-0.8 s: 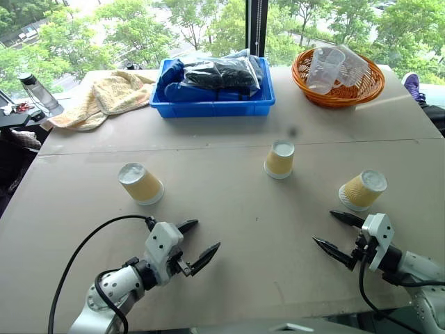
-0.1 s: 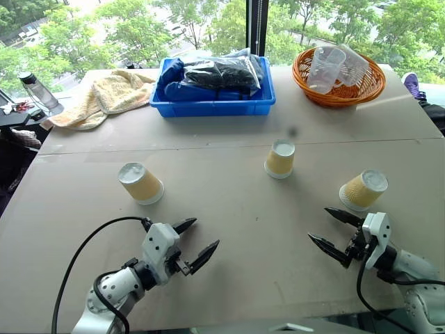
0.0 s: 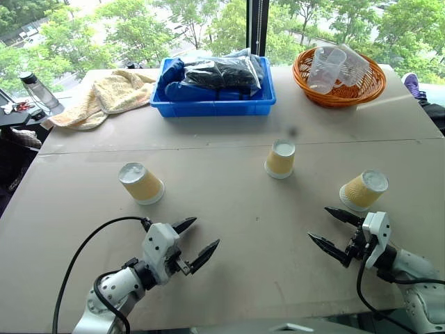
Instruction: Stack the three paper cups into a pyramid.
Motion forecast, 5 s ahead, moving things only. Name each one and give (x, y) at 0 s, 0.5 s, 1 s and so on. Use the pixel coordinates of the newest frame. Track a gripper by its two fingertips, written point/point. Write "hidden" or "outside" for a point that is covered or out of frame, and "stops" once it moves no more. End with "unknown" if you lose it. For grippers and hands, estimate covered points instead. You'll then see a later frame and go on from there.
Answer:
yellow paper cup: (142, 184) (145, 180) (147, 179) (146, 179) (161, 177) (219, 198) (257, 204) (259, 200) (256, 200) (253, 200) (251, 200)
yellow paper cup: (363, 191) (363, 191) (366, 191) (366, 191) (366, 191) (366, 191) (366, 191) (366, 191) (362, 189) (358, 186) (356, 185)
left gripper: (197, 218)/(220, 239) (144, 198)/(181, 204) (124, 175)/(164, 178) (127, 168)/(162, 168) (143, 166)/(174, 166) (207, 182)/(232, 195) (251, 184)/(272, 207) (242, 168)/(261, 198) (202, 162)/(218, 196) (200, 164)/(213, 199) (200, 165)/(214, 200)
right gripper: (307, 233)/(324, 207) (294, 218)/(306, 186) (285, 215)/(293, 180) (282, 212)/(292, 177) (283, 215)/(292, 180) (297, 221)/(308, 186) (302, 222)/(316, 187) (299, 200)/(318, 173) (284, 168)/(307, 151) (266, 154)/(289, 138) (268, 150)/(289, 137)

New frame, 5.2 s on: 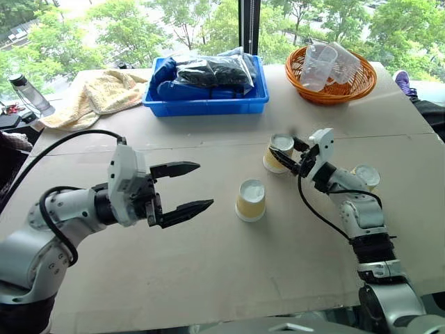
yellow paper cup: (279, 154) (296, 199) (284, 199) stops
yellow paper cup: (355, 185) (355, 185) (359, 187) (359, 187) (359, 187) (359, 187) (359, 187) (358, 187) (357, 186) (331, 182) (303, 179)
left gripper: (200, 166)/(214, 200) (211, 175)/(216, 215) (218, 171)/(220, 212) (219, 172)/(222, 213) (231, 173)/(229, 213) (250, 160)/(246, 199) (257, 154)/(252, 192) (253, 150)/(252, 187) (249, 146)/(251, 182) (237, 157)/(241, 194) (231, 169)/(235, 207)
right gripper: (268, 148)/(289, 136) (287, 198)/(305, 178) (275, 198)/(293, 180) (271, 208)/(288, 180) (293, 216)/(310, 189) (332, 185)/(363, 168) (348, 174)/(381, 165) (349, 174)/(377, 167) (350, 173)/(373, 169) (321, 172)/(342, 161) (292, 174)/(309, 155)

